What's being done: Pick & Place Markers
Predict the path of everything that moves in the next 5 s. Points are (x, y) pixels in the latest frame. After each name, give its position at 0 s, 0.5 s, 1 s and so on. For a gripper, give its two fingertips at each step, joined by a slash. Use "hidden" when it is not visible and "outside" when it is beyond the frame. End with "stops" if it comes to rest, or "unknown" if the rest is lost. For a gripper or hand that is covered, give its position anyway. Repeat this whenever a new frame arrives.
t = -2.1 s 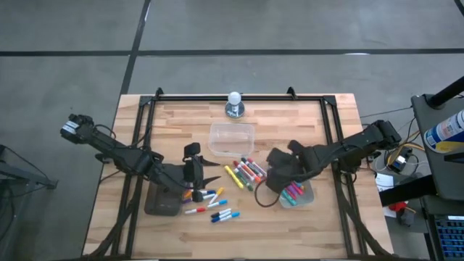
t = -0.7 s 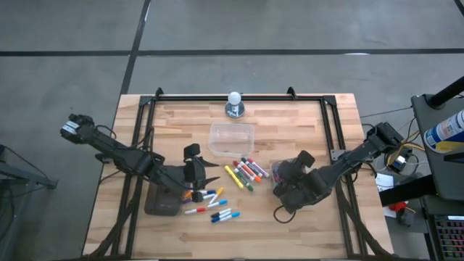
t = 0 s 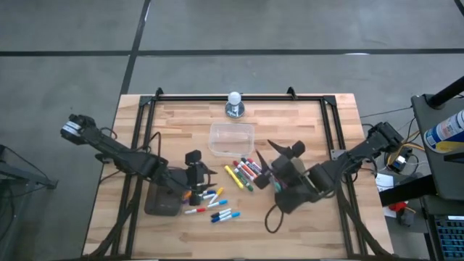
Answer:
yellow marker: (233, 177) (233, 177) (233, 177) (233, 177) (233, 177) (233, 177) (233, 177) (230, 181) (226, 186) (223, 190) (223, 191)
pink-capped marker: (257, 167) (257, 167) (257, 167) (257, 167) (260, 164) (263, 159) (267, 154) (274, 145) (281, 134) (288, 125) (294, 117)
green-capped marker: (244, 180) (244, 180) (244, 180) (244, 180) (245, 178) (247, 176) (250, 173) stops
robot's left gripper: (216, 174)/(217, 183) (222, 173)/(222, 182) (227, 169)/(226, 178) (231, 169)/(230, 177) (233, 169)/(232, 177) (231, 172)/(230, 178) (230, 175)/(230, 177) (227, 179)/(227, 181) (219, 188)/(218, 190) stops
robot's right gripper: (257, 151)/(267, 141) (255, 148)/(265, 139) (256, 149)/(266, 140) (256, 154)/(266, 144) (256, 155)/(266, 146) (256, 155)/(266, 146) (257, 154)/(267, 144) (255, 191)/(258, 178) (246, 197)/(250, 184) (231, 204)/(235, 190) (225, 196)/(228, 184)

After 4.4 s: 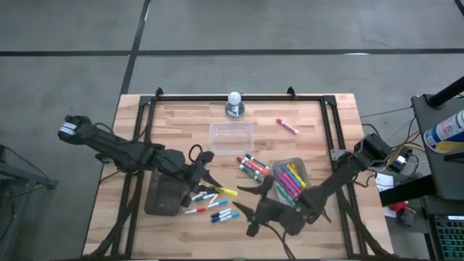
yellow marker: (223, 190) (223, 191) (223, 191) (223, 191) (223, 191) (223, 190) (223, 190) (224, 186) (232, 181) hidden hidden
pink-capped marker: (287, 126) (293, 119) (299, 112) (302, 107) stops
robot's left gripper: (222, 189)/(220, 191) (222, 189)/(221, 192) (222, 189)/(221, 193) (222, 189)/(220, 193) (222, 189)/(220, 193) (222, 188)/(221, 192) (222, 188)/(221, 192) (224, 180)/(222, 188) (223, 172)/(221, 182) stops
robot's right gripper: (233, 201)/(238, 188) (225, 197)/(229, 183) (225, 193)/(226, 190) (225, 193)/(226, 189) (224, 193)/(225, 187) (221, 192)/(222, 187) (221, 192)/(222, 188) (221, 188)/(222, 185) (226, 183)/(227, 179) (245, 175)/(246, 172) (275, 176)/(277, 173)

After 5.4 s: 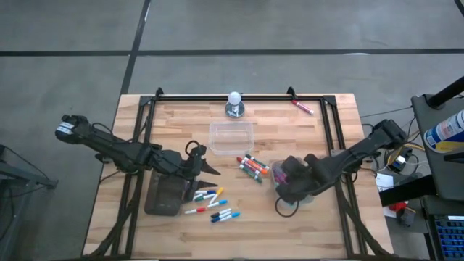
robot's left gripper: (220, 174)/(218, 184) (220, 174)/(218, 184) (220, 174)/(218, 184) (218, 178)/(216, 188) (216, 180)/(214, 190) (218, 184)/(216, 193) (217, 187)/(216, 196) (219, 186)/(217, 195) stops
robot's right gripper: (288, 177)/(290, 175) (289, 182)/(292, 179) (286, 182)/(293, 175) (276, 183)/(284, 173) (246, 168)/(254, 157) (238, 165)/(246, 154) (238, 166)/(246, 156) stops

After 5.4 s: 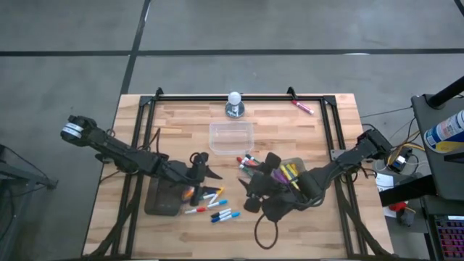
green-capped marker: (251, 173) (251, 173) (251, 173) (251, 173) (250, 175) (249, 177) (249, 178) (250, 178) (251, 177) (242, 159) (235, 134)
robot's left gripper: (222, 178)/(221, 188) (225, 170)/(224, 179) (236, 168)/(234, 177) (244, 168)/(242, 176) (245, 166)/(243, 173) (242, 171)/(240, 178) (239, 175)/(238, 179) (240, 176)/(240, 179) (241, 175)/(240, 177) (232, 157)/(232, 160) (223, 131)/(223, 134)
robot's right gripper: (239, 177)/(245, 165) (242, 181)/(248, 169) (249, 197)/(253, 184) (253, 206)/(257, 193) (255, 209)/(258, 196) (255, 210)/(258, 196) (255, 210)/(258, 196) (268, 222)/(270, 207) (270, 222)/(272, 207) (269, 218)/(272, 204) (268, 215)/(271, 201)

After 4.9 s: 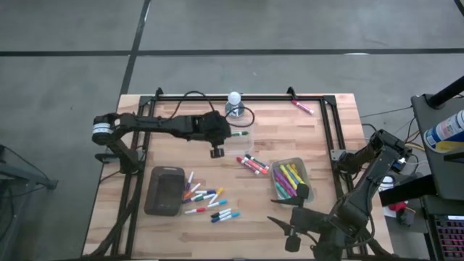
robot's left gripper: (224, 133)/(225, 136) (224, 131)/(225, 136) (233, 144)/(232, 151) (241, 161)/(239, 168) (246, 164)/(244, 171) (243, 170)/(242, 175) (242, 174)/(242, 175) (251, 165)/(249, 171) (250, 158)/(248, 165) (245, 169)/(243, 176) (230, 203)/(230, 203)
robot's right gripper: (268, 216)/(271, 201) (267, 213)/(270, 199) (267, 213)/(270, 199) (266, 213)/(270, 199) (266, 213)/(270, 199) (266, 213)/(270, 199) (266, 213)/(270, 199) (267, 213)/(270, 199) (266, 213)/(270, 199) (266, 214)/(270, 200) (257, 195)/(263, 182)

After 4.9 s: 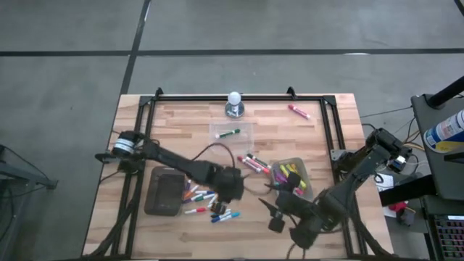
red-capped marker: (249, 165) (249, 165) (249, 165) (249, 165) (249, 165) hidden hidden (233, 144) (233, 139) (233, 139) (233, 145)
orange-capped marker: (257, 165) (257, 165) (257, 165) hidden hidden (268, 152) (268, 152) hidden hidden (268, 152) (268, 152)
dark green marker: (259, 161) (259, 161) hidden hidden hidden (280, 130) (290, 111) (292, 107) stops
robot's left gripper: (235, 195)/(234, 198) (214, 213)/(214, 213) (192, 216)/(192, 216) stops
robot's right gripper: (260, 199)/(265, 186) (252, 182)/(257, 170) (248, 167)/(254, 158) (250, 170)/(254, 161) (250, 174)/(255, 165) (249, 176)/(250, 172) (243, 179)/(243, 177) (241, 149)/(242, 146) (241, 142)/(241, 139) (239, 144)/(240, 139) (253, 146)/(256, 138)

